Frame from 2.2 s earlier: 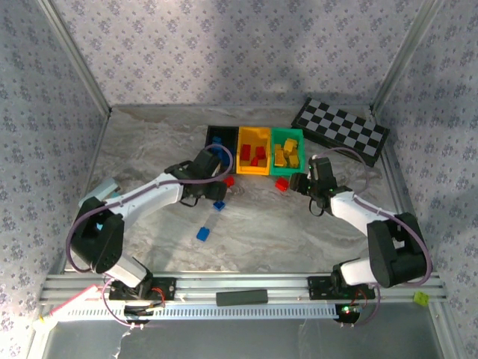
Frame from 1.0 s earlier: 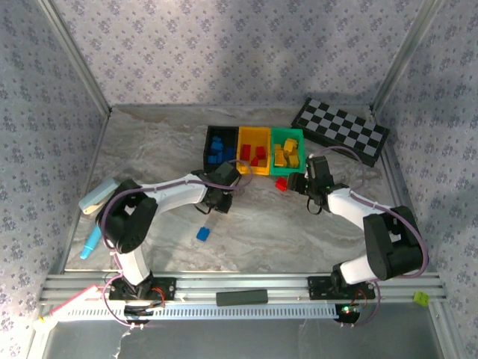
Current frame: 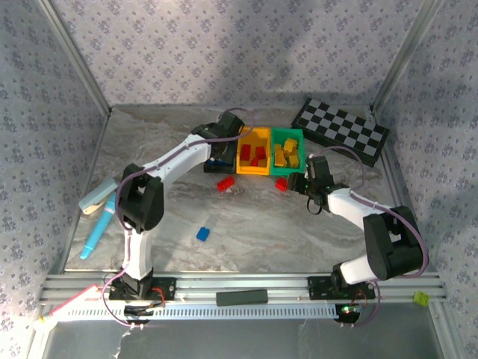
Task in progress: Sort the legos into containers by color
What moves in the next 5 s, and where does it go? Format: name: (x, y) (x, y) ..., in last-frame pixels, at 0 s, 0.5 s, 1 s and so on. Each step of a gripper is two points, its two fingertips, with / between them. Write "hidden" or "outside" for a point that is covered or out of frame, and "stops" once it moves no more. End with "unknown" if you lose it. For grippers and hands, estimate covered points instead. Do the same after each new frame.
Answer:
blue lego brick: (203, 234) (203, 234) (203, 234) hidden hidden hidden hidden (225, 160) hidden (225, 160) (225, 160)
robot's left gripper: (208, 149)/(226, 154) (192, 177)/(210, 181) (196, 218)/(213, 223) (197, 231)/(211, 235) (200, 232)/(208, 235) (202, 205)/(209, 207) (220, 163)/(227, 164) (217, 152)/(228, 154) (204, 157)/(222, 159) (183, 182)/(201, 184) (173, 197)/(190, 198)
robot's right gripper: (292, 180)/(305, 183) (291, 180)/(304, 183) (289, 182)/(302, 185) (289, 182)/(302, 186) (288, 181)/(301, 185) (288, 181)/(301, 184) (289, 181)/(302, 184) (289, 180)/(302, 184) (289, 180)/(303, 184) (286, 182)/(299, 185) (275, 183)/(288, 184)

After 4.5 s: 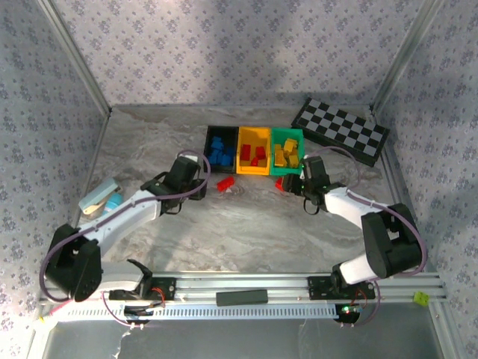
square red lego brick: (282, 184) hidden hidden hidden (246, 154) (247, 157) (247, 160) stops
robot's left gripper: (183, 182)/(201, 185) (173, 197)/(190, 198) (171, 196)/(189, 197) (170, 198)/(187, 199) (169, 197)/(186, 197) (167, 197)/(184, 197) (168, 200)/(186, 200) (180, 198)/(197, 199) (211, 183)/(226, 187) (221, 180)/(231, 184) (227, 185)/(231, 187)
robot's right gripper: (286, 182)/(299, 185) (275, 183)/(288, 184) (275, 184)/(289, 185) (273, 186)/(284, 185) (245, 146)/(258, 145) (242, 154)/(258, 152) (254, 160)/(270, 159) (282, 178)/(299, 177) stops

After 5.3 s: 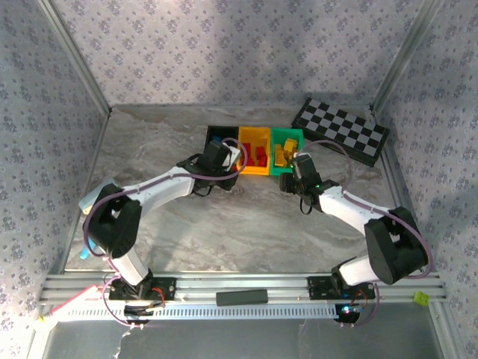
long red lego brick: (229, 171) (237, 147) hidden hidden (260, 145) stops
robot's left gripper: (229, 176)/(233, 178) (235, 152)/(240, 154) (254, 136)/(258, 138) (256, 135)/(260, 137) (250, 137)/(260, 141) (236, 142)/(248, 146) (163, 167)/(176, 166) (112, 185)/(137, 171) (131, 182)/(157, 178) (137, 174)/(162, 172) (137, 174)/(162, 172)
robot's right gripper: (285, 179)/(301, 179) (285, 179)/(301, 180) (286, 179)/(302, 180) (288, 178)/(304, 179) (287, 177)/(302, 178) (290, 175)/(306, 176) (293, 176)/(309, 178) (291, 177)/(306, 179) (291, 175)/(306, 177) (295, 172)/(311, 174) (311, 157)/(335, 157)

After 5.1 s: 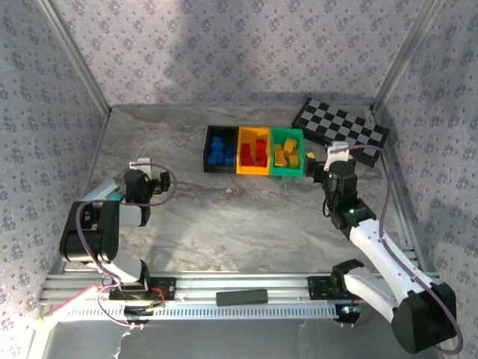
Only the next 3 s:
robot's right gripper: (312, 154)/(340, 156) (319, 165)/(345, 166) (310, 163)/(335, 162) (312, 159)/(339, 152) (319, 175)/(346, 173) (315, 171)/(340, 170) (315, 172)/(340, 172)

